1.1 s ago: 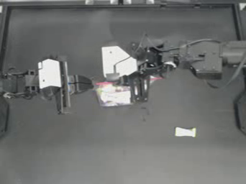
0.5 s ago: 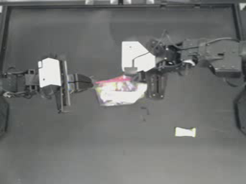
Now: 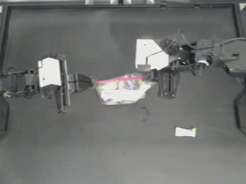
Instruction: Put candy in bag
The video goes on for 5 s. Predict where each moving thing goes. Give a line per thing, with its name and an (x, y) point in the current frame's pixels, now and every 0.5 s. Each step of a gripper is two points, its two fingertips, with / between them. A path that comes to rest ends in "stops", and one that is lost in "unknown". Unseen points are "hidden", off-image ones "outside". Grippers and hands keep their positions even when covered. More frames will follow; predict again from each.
clear zip bag with pink seal: (125, 89) (125, 88) (126, 88) (126, 88) (126, 90) (125, 92) (126, 100) (125, 104) (125, 106) (125, 108) (126, 109)
left gripper: (94, 84)/(94, 82) (94, 84)/(94, 82) (94, 84)/(94, 82) (93, 84)/(93, 82) (92, 86)/(92, 83) (90, 88)/(90, 86) (91, 96)/(91, 94) (92, 99)/(92, 97) (96, 101)/(96, 99) (98, 104)/(98, 101) (100, 105)/(100, 103)
right gripper: (143, 80)/(143, 77) (153, 79)/(153, 76) (160, 78)/(160, 76) (161, 78)/(161, 76) (160, 81)/(160, 79) (159, 85)/(159, 83) (158, 94)/(158, 92) (154, 98)/(154, 96) (152, 100)/(152, 98) (151, 102)/(151, 100) (150, 104)/(150, 101)

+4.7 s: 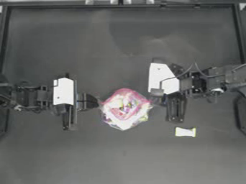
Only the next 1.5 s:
right gripper: (150, 103)/(150, 101) (150, 105)/(150, 101) (150, 110)/(150, 99) (149, 115)/(150, 96)

